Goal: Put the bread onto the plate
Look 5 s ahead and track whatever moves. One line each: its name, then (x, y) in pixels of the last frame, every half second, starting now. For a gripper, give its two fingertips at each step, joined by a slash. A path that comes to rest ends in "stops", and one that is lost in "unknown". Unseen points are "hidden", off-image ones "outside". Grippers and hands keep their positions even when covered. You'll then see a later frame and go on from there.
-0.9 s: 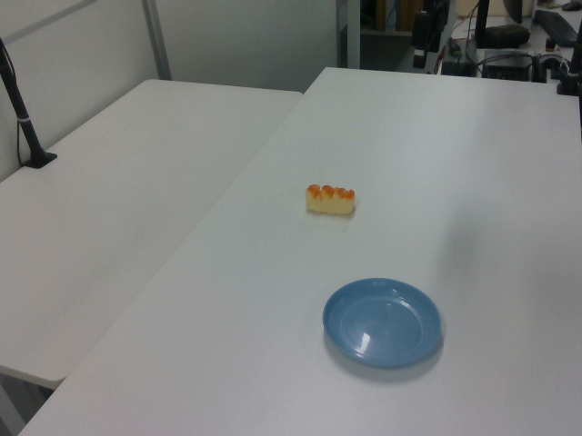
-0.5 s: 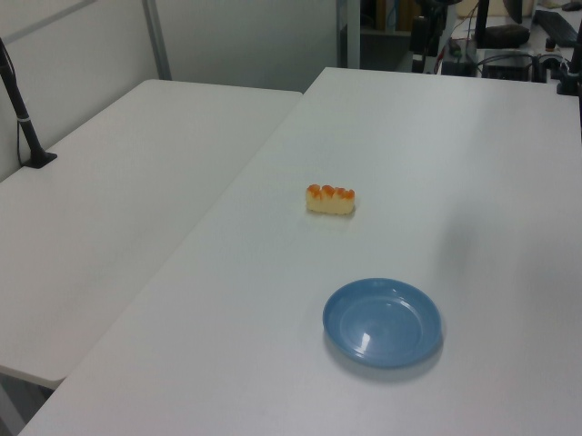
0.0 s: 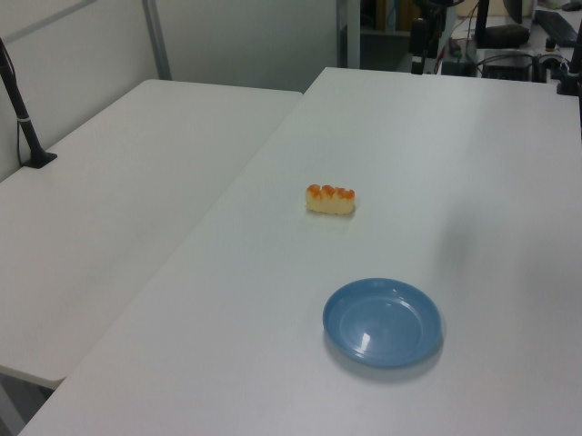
bread: (330, 200) (330, 200) (330, 200) (330, 200) (330, 200) (330, 200) (330, 200) (330, 200) (326, 200) (340, 198) (365, 223)
gripper: (431, 59)/(417, 74) (429, 60)/(417, 76) (429, 63)/(418, 79) (429, 63)/(418, 81) (413, 76)/(401, 93) (374, 117)/(362, 136) (353, 163)/(339, 183) (345, 186)/(330, 208) (340, 195)/(332, 208) (341, 175)/(335, 187) (379, 210)/(374, 227)

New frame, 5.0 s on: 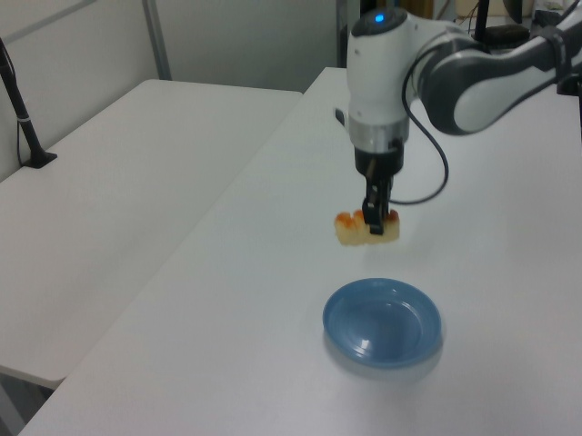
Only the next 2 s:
bread: (366, 228) (376, 283) (377, 312) (377, 317) (377, 317)
gripper: (381, 215)/(376, 231) (395, 274)/(390, 292) (395, 312)/(387, 335) (408, 268)/(393, 308) (425, 126)/(406, 154)

